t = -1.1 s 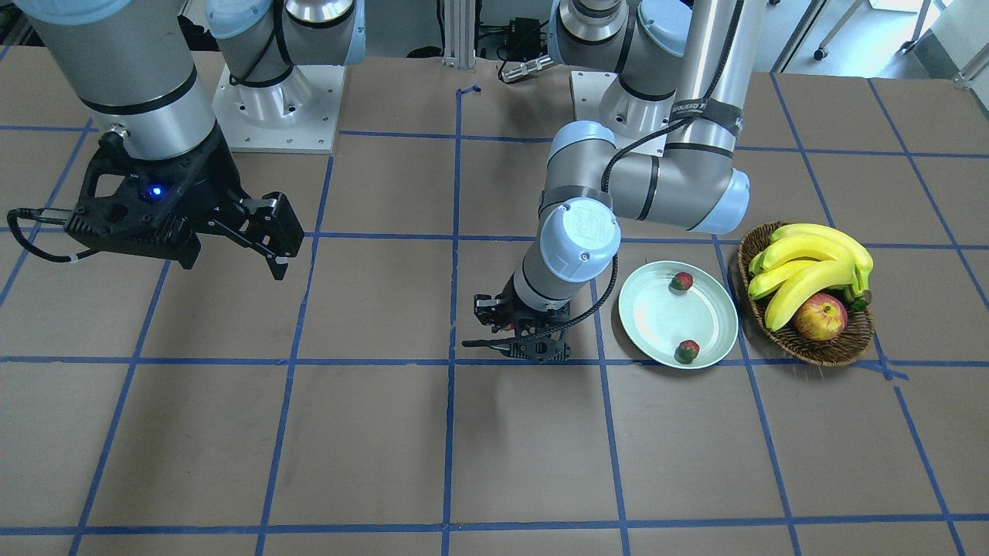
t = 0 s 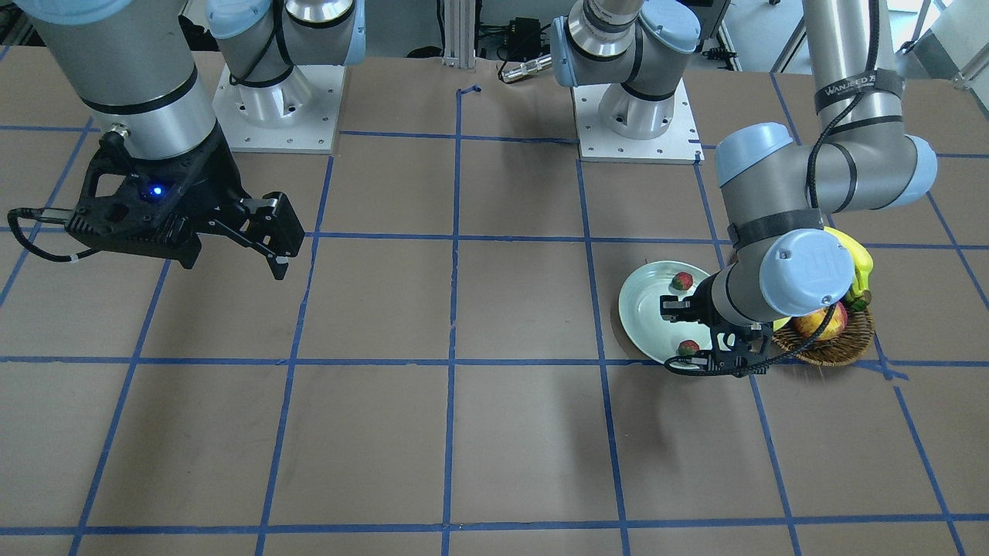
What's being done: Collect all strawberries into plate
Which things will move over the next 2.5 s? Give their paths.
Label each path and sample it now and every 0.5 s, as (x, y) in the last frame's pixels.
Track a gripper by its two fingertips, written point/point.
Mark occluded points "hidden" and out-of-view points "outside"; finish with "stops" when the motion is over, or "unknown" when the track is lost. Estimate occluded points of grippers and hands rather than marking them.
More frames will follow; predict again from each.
robot's left gripper: (698, 319)/(673, 318) (726, 318)/(668, 317) (779, 285)/(708, 288) (780, 236)/(704, 242) (737, 233)/(663, 236) (719, 231)/(647, 233)

